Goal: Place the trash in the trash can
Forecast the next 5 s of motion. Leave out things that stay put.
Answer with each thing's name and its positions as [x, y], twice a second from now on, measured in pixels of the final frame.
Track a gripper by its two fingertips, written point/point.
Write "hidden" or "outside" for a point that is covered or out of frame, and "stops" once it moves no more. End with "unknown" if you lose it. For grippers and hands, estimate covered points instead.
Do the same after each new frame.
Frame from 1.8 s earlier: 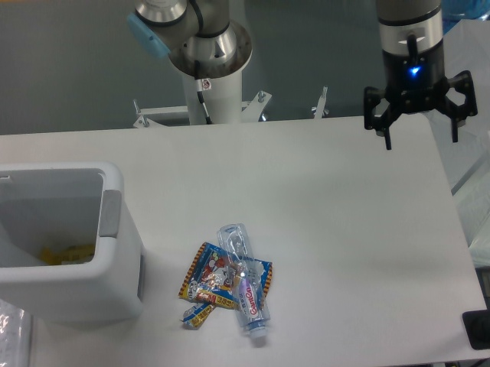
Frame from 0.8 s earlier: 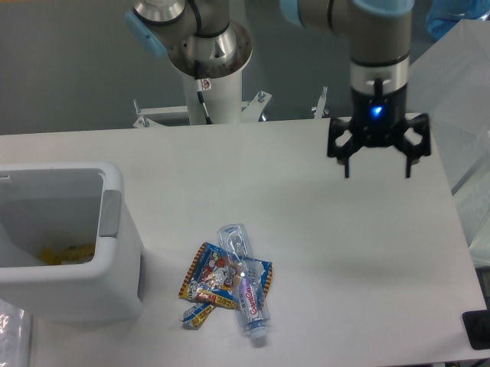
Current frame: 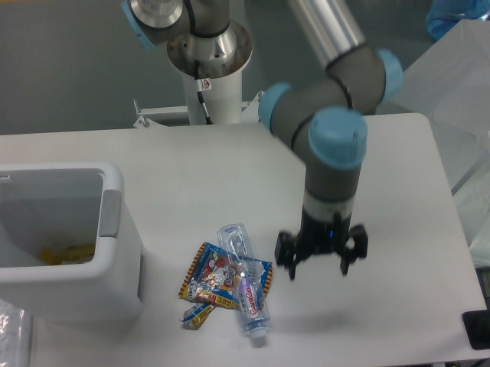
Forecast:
clear plastic bottle: [244, 280] [244, 280] [244, 280] [244, 280] [244, 280] [244, 280] [244, 280] [245, 283] [253, 279] [262, 273] [276, 272]
gripper: [342, 271]/[294, 275] [322, 308]/[276, 315] [306, 333]/[262, 340] [294, 338]/[249, 345] [286, 342]/[245, 347] [281, 341]/[243, 347] [280, 341]/[249, 345] [270, 339]/[247, 342] [264, 338]/[249, 340] [265, 339]/[251, 340] [312, 340]/[295, 344]

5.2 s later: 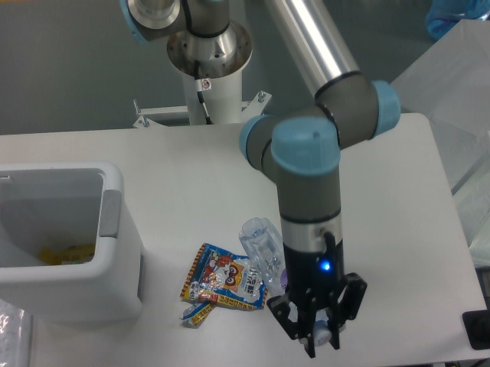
clear plastic bottle: [287, 274] [285, 249] [204, 212] [133, 208] [69, 207] [34, 217] [32, 229] [37, 255] stops
gripper: [335, 347]/[316, 353] [339, 317]/[317, 324] [236, 276]/[208, 280] [148, 270]/[119, 272] [61, 275]/[30, 274] [7, 295]/outside [18, 307]/outside [77, 297]/outside [279, 280]/[217, 297] [319, 268]/[271, 287] [298, 254]/[253, 263]

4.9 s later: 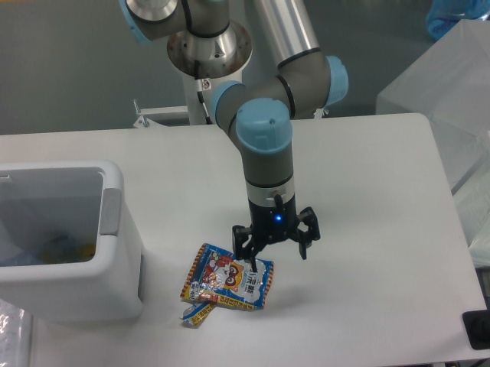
blue snack wrapper: [227, 281] [227, 281] [227, 281] [227, 281] [227, 281] [225, 283] [225, 283] [226, 285] [227, 287] [235, 293] [249, 292]
gripper: [301, 255]/[256, 268] [292, 255]/[249, 256] [279, 271]/[237, 270] [253, 280]/[213, 276] [248, 279]/[207, 274] [243, 281]/[203, 276] [242, 283]/[203, 277] [239, 283]/[207, 278] [235, 282]/[211, 278] [232, 281]/[220, 280] [240, 279]/[239, 279]

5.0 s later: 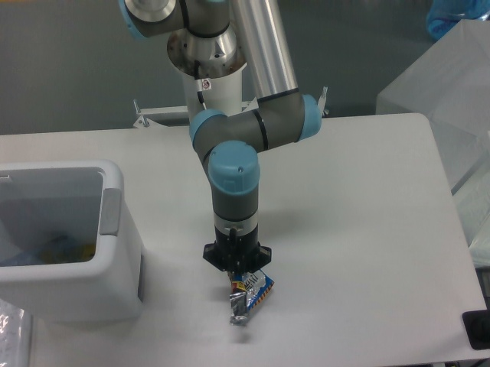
blue snack wrapper: [249, 292] [261, 307] [286, 320] [245, 295] [134, 252] [53, 225] [31, 218] [43, 229] [46, 232] [65, 233] [65, 233]
gripper: [240, 279]/[239, 279] [250, 297]/[250, 297] [287, 317]/[287, 317] [258, 287]/[258, 287] [129, 238]/[129, 238] [26, 200]/[26, 200] [20, 201]/[20, 201] [32, 212]/[30, 211] [77, 216]/[18, 198] [98, 200]/[35, 186] [319, 202]/[258, 207]

